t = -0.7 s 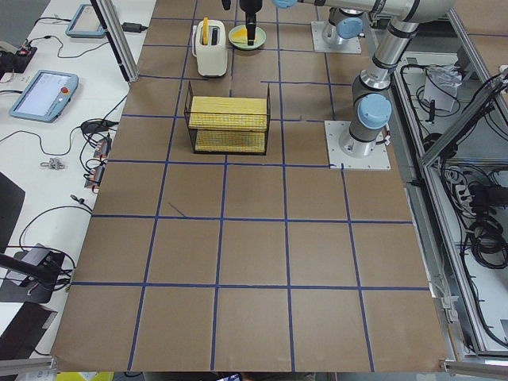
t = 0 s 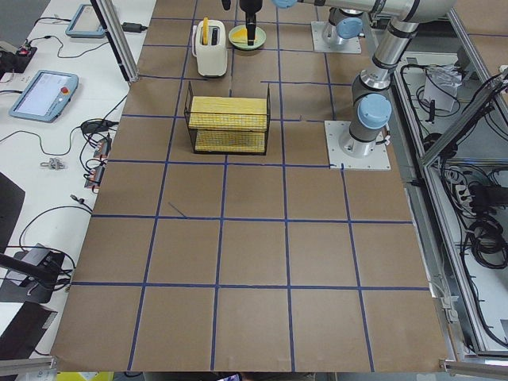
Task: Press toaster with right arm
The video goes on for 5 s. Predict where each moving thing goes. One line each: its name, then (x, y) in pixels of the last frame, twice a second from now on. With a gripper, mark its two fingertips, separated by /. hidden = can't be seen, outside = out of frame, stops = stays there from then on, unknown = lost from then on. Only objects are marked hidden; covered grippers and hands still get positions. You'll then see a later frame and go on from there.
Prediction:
left gripper: outside outside outside outside outside outside (209, 17)/(212, 17) (211, 22)/(213, 22) (210, 26)/(213, 26) (209, 28)/(212, 28) (209, 29)/(211, 29)

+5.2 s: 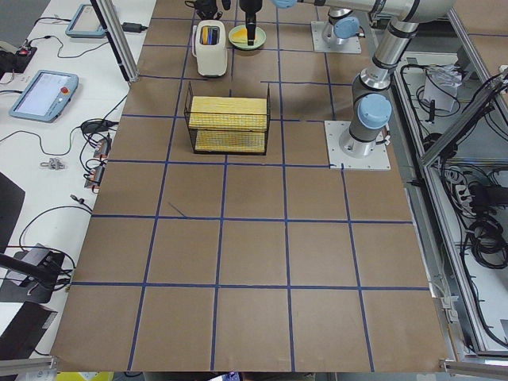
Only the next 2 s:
yellow toast slice: (205, 42) (205, 35) stops
left gripper: (209, 29)/(211, 29) (208, 16)/(211, 16) outside outside outside

